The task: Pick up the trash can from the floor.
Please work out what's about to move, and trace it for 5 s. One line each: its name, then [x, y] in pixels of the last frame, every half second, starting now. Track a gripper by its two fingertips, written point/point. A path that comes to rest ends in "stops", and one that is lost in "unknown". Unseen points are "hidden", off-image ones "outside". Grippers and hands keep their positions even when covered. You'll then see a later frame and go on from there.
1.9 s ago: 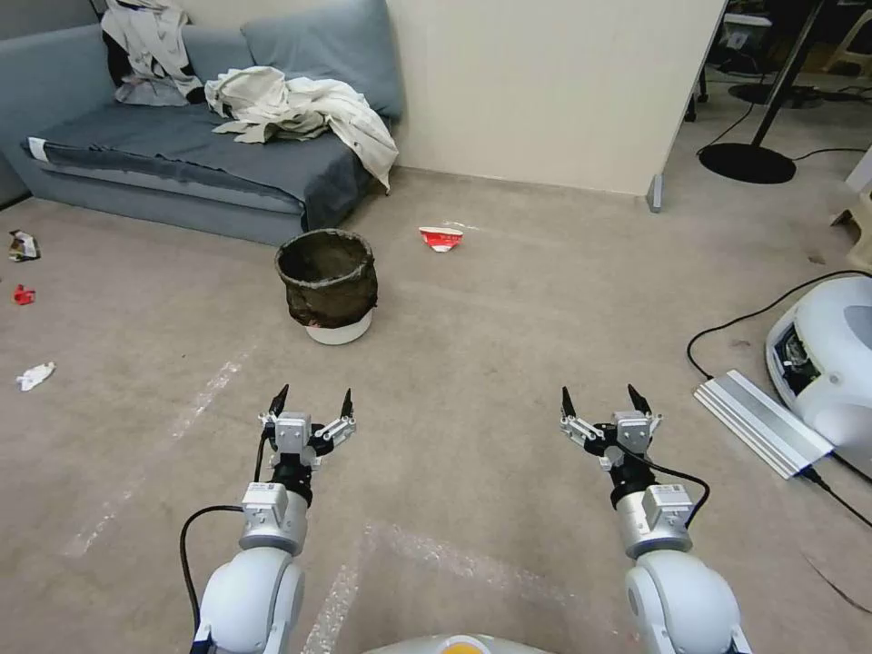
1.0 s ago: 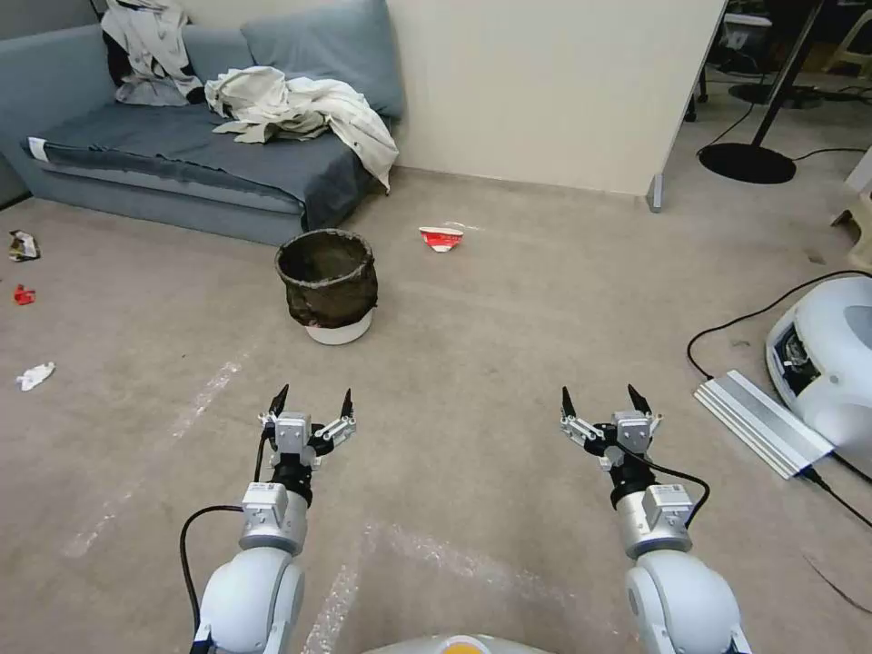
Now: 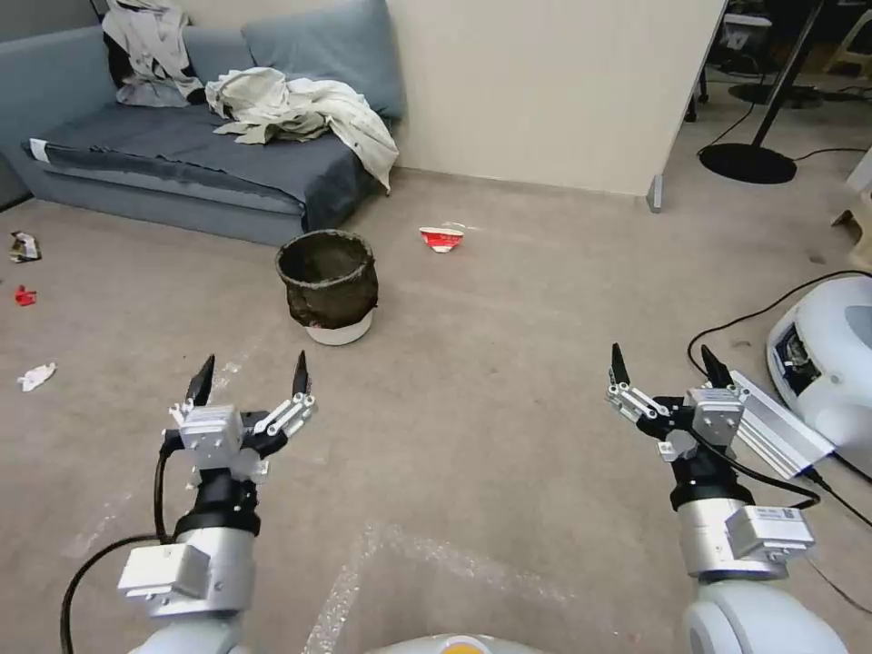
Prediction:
trash can with black liner: [328, 286] [328, 286] [343, 283] [385, 279] [417, 277] [423, 279] [423, 295] [422, 315] [421, 335] [420, 364] [418, 386]
robot's left gripper: [216, 359]/[305, 354] [215, 369]/[303, 363] [221, 370]/[308, 365] [222, 366]/[310, 362] [209, 362]/[299, 355] [207, 363]/[297, 356] [207, 363]/[297, 356] [207, 363]/[297, 355] [206, 363]/[296, 356] [208, 365]/[297, 357] [236, 353]/[315, 350]
robot's right gripper: [706, 342]/[618, 340] [699, 345]/[614, 343] [698, 346]/[613, 344] [701, 346]/[616, 343] [698, 346]/[613, 344] [696, 346]/[612, 344] [694, 346]/[610, 344] [694, 346]/[610, 344] [691, 346]/[607, 344] [688, 346]/[605, 345] [685, 353]/[602, 352]

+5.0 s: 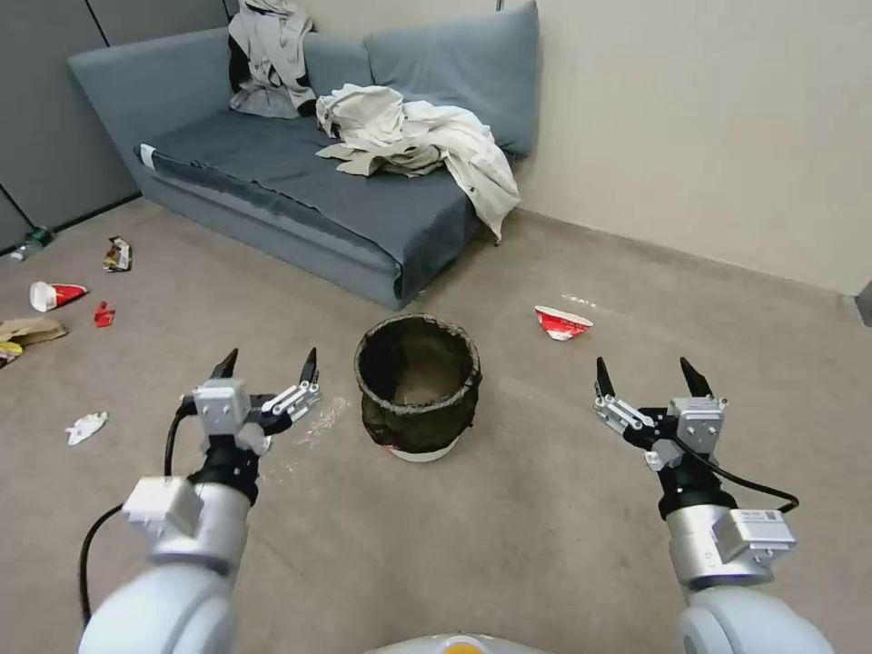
robot's left gripper: [236, 353]/[315, 350] [277, 325]/[338, 323] [280, 325]/[339, 325] [303, 316]/[359, 320] [327, 311]/[381, 316] [339, 322]/[390, 325] [340, 341]/[390, 342] [335, 357]/[383, 352] [340, 366]/[387, 362] [351, 372]/[387, 369] [369, 378]/[380, 377]
robot's right gripper: [685, 353]/[602, 352] [670, 358]/[592, 359] [657, 355]/[582, 357] [658, 357]/[583, 358] [662, 360]/[587, 360] [665, 362]/[590, 361] [662, 366]/[588, 364] stops

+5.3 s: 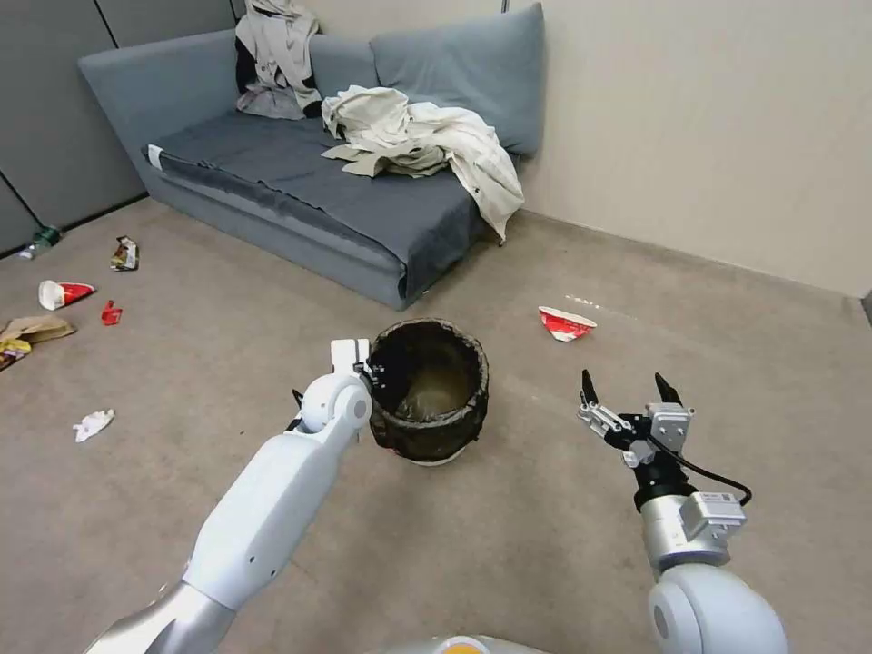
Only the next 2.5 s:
trash can with black liner: [428, 391] [426, 387] [411, 368] [400, 362] [410, 385] [416, 392]
robot's left gripper: [375, 378]/[378, 378] [375, 378]/[376, 377] [353, 351]/[353, 351] [337, 350]/[337, 350] [348, 371]/[348, 371] [353, 376]/[353, 376]

